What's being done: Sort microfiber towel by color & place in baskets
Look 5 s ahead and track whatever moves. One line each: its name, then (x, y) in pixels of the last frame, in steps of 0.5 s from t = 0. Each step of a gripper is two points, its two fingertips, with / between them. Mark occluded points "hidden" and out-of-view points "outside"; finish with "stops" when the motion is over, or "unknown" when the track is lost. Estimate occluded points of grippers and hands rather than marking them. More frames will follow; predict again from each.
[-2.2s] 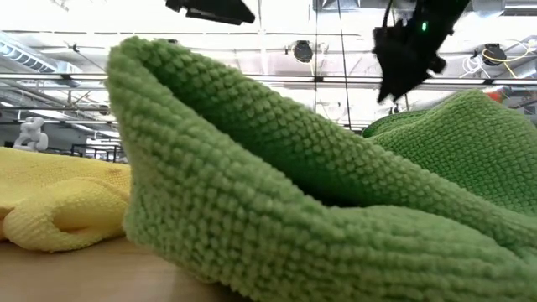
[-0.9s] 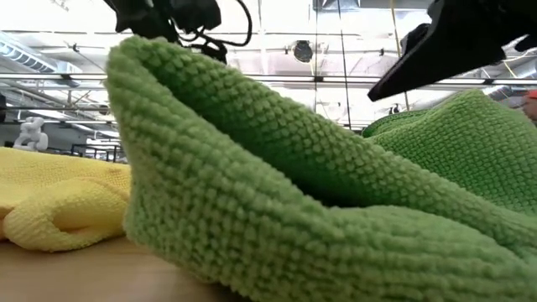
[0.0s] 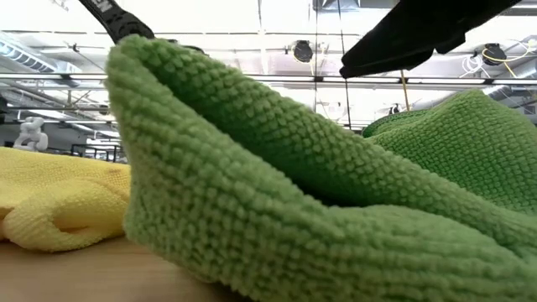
green microfiber towel: hidden hidden hidden hidden hidden (230, 53) (224, 56) (233, 47) (268, 24) (284, 7) (287, 10)
robot's left gripper: (173, 171)/(187, 183) (177, 194)/(184, 201) (195, 175)/(195, 175) (218, 80)/(218, 80) (230, 30)/(230, 30) (233, 6)/(233, 6) (237, 12)/(237, 12) (233, 2)/outside outside outside (278, 15)/(281, 12)
robot's right gripper: (345, 64)/(342, 75) (333, 75)/(333, 84) (321, 79)/(325, 85) (278, 29)/(285, 37) outside outside (214, 35)/(230, 36) (217, 40)/(219, 40) outside outside outside

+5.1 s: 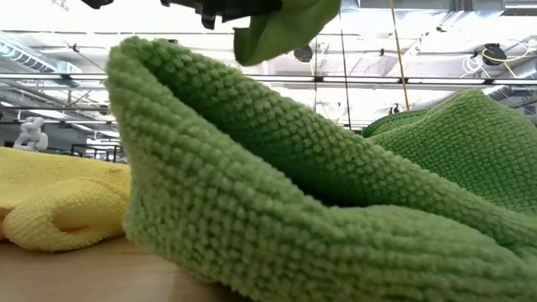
green microfiber towel: (288, 10) (275, 0) (268, 0) (278, 0) (288, 0) (300, 0) (318, 0) (329, 0) hidden hidden (453, 71)
robot's left gripper: (279, 1)/(280, 0) outside outside outside outside outside outside outside outside outside (248, 2)/outside
robot's right gripper: outside outside outside outside outside outside outside outside outside outside (474, 89)/(471, 90)

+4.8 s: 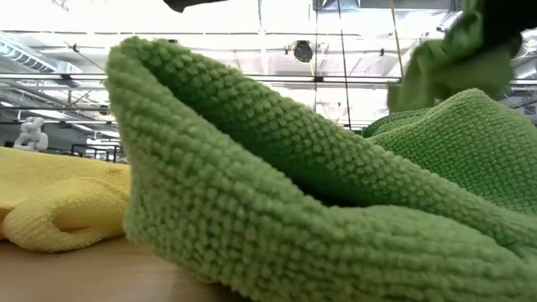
green microfiber towel: (453, 71) hidden hidden hidden hidden hidden hidden hidden (508, 155) stops
green microfiber towel: (336, 185) (336, 185) (336, 185) (336, 185) (336, 185) (337, 183) (352, 157) (370, 124) (378, 66) (357, 15) (344, 0)
robot's left gripper: outside (252, 15)/outside (267, 37)/(247, 8) (271, 71)/(241, 34) (281, 86)/(234, 40) (287, 135)/(239, 109) (251, 237)/(243, 239) (289, 148)/(287, 148) outside outside outside
robot's right gripper: (453, 64)/(451, 65) (518, 101)/(514, 103) outside outside outside outside outside outside/(469, 12) (446, 64)/(423, 62) (409, 12)/(389, 15) outside

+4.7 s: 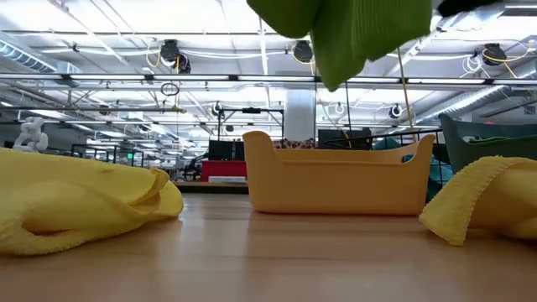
green microfiber towel: (348, 0) (341, 0) (329, 0) (314, 0) (320, 0) (351, 0) (406, 15) (488, 53) hidden hidden hidden
robot's left gripper: outside outside outside outside outside outside outside (280, 4)/outside (209, 57)/(179, 11) (167, 94)/(129, 57) (163, 100)/(125, 67)
robot's right gripper: outside/(439, 13) outside outside outside outside outside outside outside outside outside outside

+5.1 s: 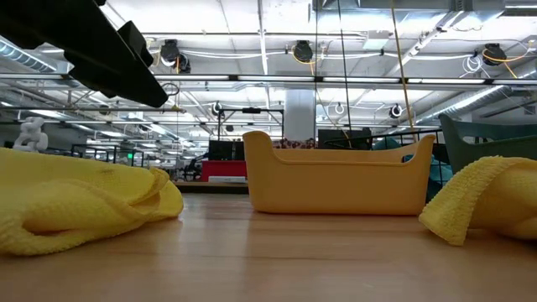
yellow microfiber towel: (74, 201) (74, 201) (74, 201) (74, 201) (74, 201) (74, 202) (74, 203) (86, 205) (133, 128) (176, 17) hidden
robot's left gripper: (162, 101)/(126, 67) (131, 97)/(80, 47) (128, 111)/(80, 74) (124, 122)/(76, 93) (117, 125)/(67, 93) (87, 147)/(31, 127) (97, 174)/(23, 175) (76, 241)/(44, 252) (152, 129)/(149, 129) outside outside

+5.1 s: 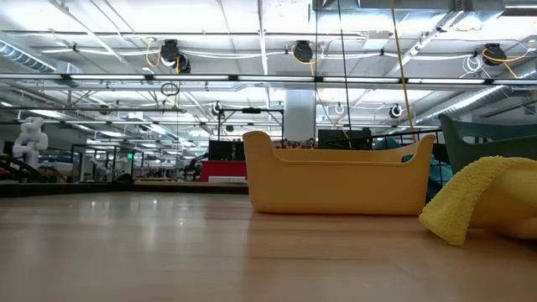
yellow microfiber towel: hidden hidden hidden (239, 0) (249, 0) (313, 26) (366, 68) (391, 108) (383, 130) (367, 147) (355, 164)
robot's right gripper: outside outside outside outside outside outside (353, 77)/(352, 76) (396, 97)/(394, 97) (377, 135)/(376, 134) (358, 166)/(355, 165) (352, 184)/(349, 182)

